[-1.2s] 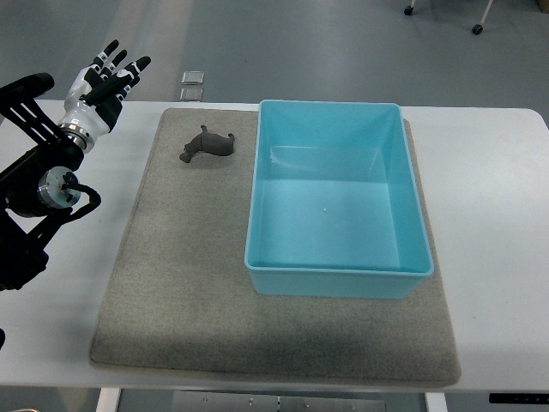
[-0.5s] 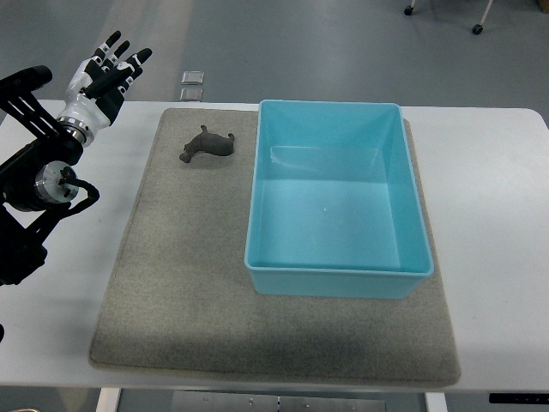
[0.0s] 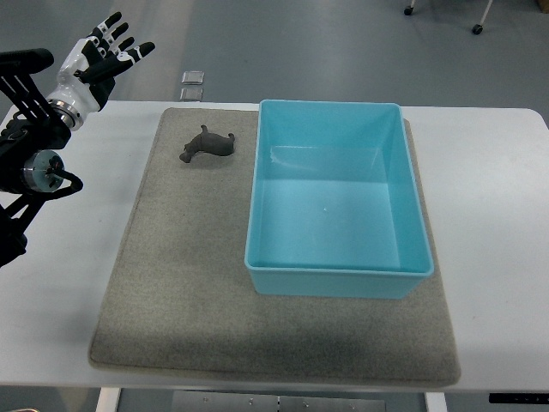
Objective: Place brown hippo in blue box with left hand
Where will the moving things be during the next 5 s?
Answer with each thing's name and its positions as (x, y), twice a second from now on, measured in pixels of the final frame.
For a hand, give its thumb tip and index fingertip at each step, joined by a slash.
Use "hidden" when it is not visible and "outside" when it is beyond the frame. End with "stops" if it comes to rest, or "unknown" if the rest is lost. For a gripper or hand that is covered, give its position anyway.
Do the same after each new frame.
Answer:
black and white robot hand: (153, 45)/(119, 14) (172, 76)/(146, 31) (185, 98)/(168, 40) (192, 118)/(190, 51) (199, 145)/(215, 80) (200, 163)/(221, 104) (206, 165)/(225, 115) (208, 161)/(224, 127) (211, 158)/(224, 133) (208, 156)/(222, 138) (208, 153)/(222, 135)

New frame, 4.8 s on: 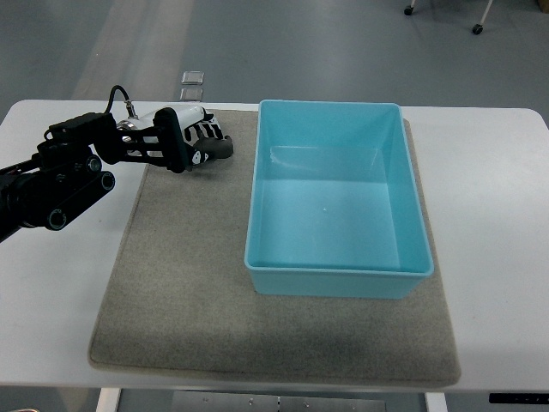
brown toy hippo: (210, 148) (211, 140) (197, 74) (274, 88) (321, 160) (323, 187) (322, 194) (321, 198) stops
black and white robot hand: (208, 156)/(222, 139) (208, 148)/(222, 130) (194, 83)/(209, 62) (268, 98)/(288, 76) (314, 168)/(336, 151) (317, 194)/(339, 179) (316, 176)/(335, 142) (315, 148)/(330, 90) (310, 118)/(319, 38) (224, 29)/(182, 0) (163, 30)/(123, 9)

